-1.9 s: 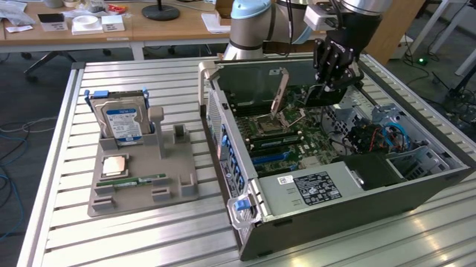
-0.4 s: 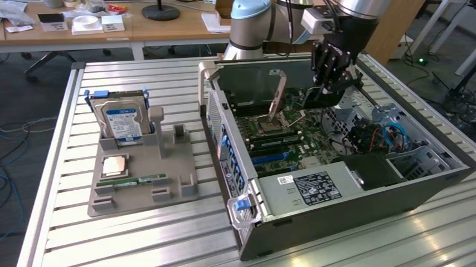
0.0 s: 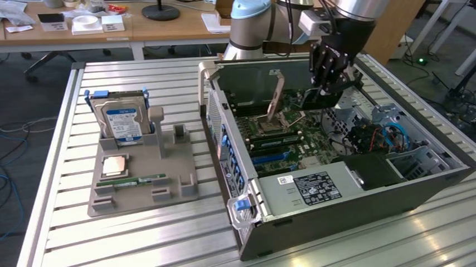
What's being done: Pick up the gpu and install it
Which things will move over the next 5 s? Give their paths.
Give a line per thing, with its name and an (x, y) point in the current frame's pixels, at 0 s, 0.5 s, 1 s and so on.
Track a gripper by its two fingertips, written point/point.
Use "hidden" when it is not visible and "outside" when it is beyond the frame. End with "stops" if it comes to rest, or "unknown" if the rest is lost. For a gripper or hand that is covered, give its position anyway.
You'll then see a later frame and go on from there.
graphics card with metal bracket: (307, 96) (305, 98) (303, 99) (302, 101) (302, 102) (303, 105) (302, 107) (300, 110) stops
gripper: (313, 96)/(317, 101) (311, 98)/(314, 103) (309, 100)/(313, 105) (308, 101)/(312, 106) (309, 102)/(312, 107) (310, 104)/(313, 109) (309, 106)/(313, 111) (307, 109)/(311, 114) stops

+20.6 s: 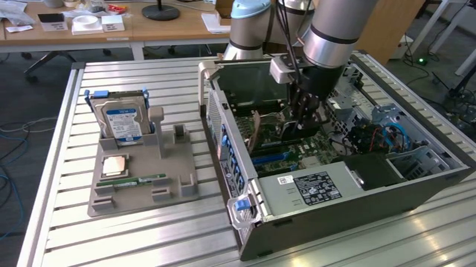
graphics card with metal bracket: (286, 129) (285, 130) (284, 132) (282, 133) (282, 135) (281, 136) (280, 136) (278, 138) (277, 139) stops
gripper: (293, 127)/(296, 133) (292, 129)/(295, 134) (291, 130)/(294, 135) (290, 132)/(293, 137) (289, 133)/(292, 138) (288, 134)/(291, 139) (288, 135)/(291, 140) (285, 136)/(288, 141) stops

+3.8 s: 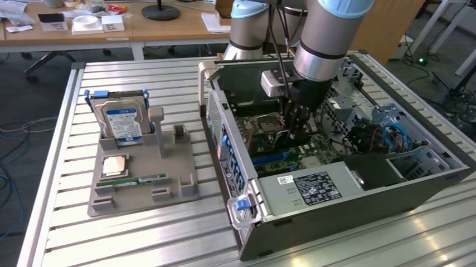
graphics card with metal bracket: (277, 139) (277, 140) (276, 140) (275, 141) (274, 142) (273, 142) (272, 143) stops
gripper: (285, 136)/(288, 142) (284, 138)/(287, 143) (284, 138)/(287, 144) (282, 139)/(285, 144) (282, 140)/(285, 145) (281, 140)/(284, 145) (280, 141)/(283, 146) stops

